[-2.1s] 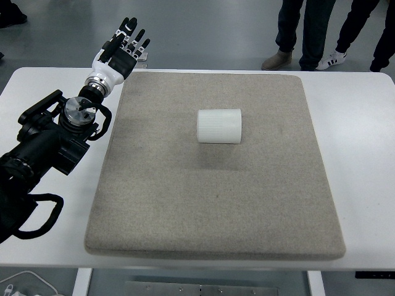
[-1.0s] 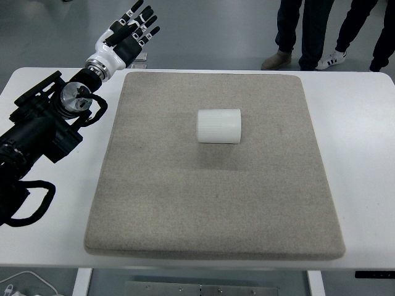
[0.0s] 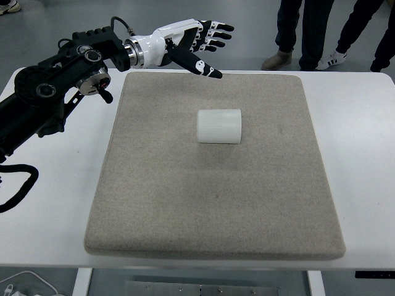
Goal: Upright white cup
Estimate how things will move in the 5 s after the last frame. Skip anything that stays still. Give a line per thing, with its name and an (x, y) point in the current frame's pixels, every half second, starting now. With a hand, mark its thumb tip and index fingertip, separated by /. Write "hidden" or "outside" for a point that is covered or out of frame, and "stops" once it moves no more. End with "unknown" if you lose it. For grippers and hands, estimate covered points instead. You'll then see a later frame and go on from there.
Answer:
white cup: (219, 126) (219, 126) (219, 126) (219, 126) (219, 127) (218, 128) (218, 127) (216, 118) (215, 99) (210, 79) (194, 74)
black and white robot hand: (221, 76)/(233, 28) (217, 103)/(239, 62) (218, 115)/(242, 76) (217, 130)/(242, 94) (223, 142)/(247, 107) (224, 146)/(248, 114) (225, 144)/(247, 118) (226, 133)/(244, 107) (226, 108)/(239, 80) (219, 83)/(227, 51) (199, 77)/(204, 43)

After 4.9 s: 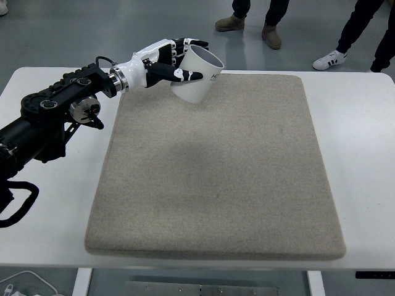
white cup: (197, 74) (186, 75) (180, 89) (174, 96) (170, 103) (173, 106) (171, 108) (173, 107) (175, 110) stops
black and white robot hand: (202, 76)/(208, 44) (188, 79)/(191, 42) (182, 92)/(185, 58) (177, 99)/(178, 66) (174, 106)/(174, 74) (177, 109)/(177, 77) (176, 112)/(176, 80) (175, 109)/(173, 74) (177, 108)/(173, 66) (175, 90)/(171, 46) (166, 47)/(157, 10)

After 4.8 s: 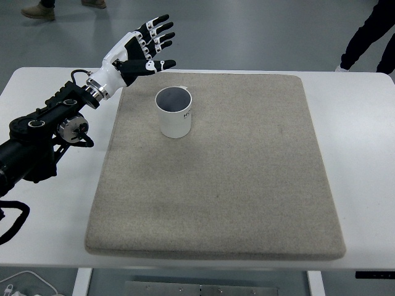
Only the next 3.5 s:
black and white robot hand: (175, 63)/(169, 16) (151, 22)/(138, 0) (135, 1)/(116, 0) (132, 11)/(115, 9) (127, 17)/(112, 16) (127, 25)/(123, 28) (122, 46)/(131, 33) (126, 47)/(136, 34)

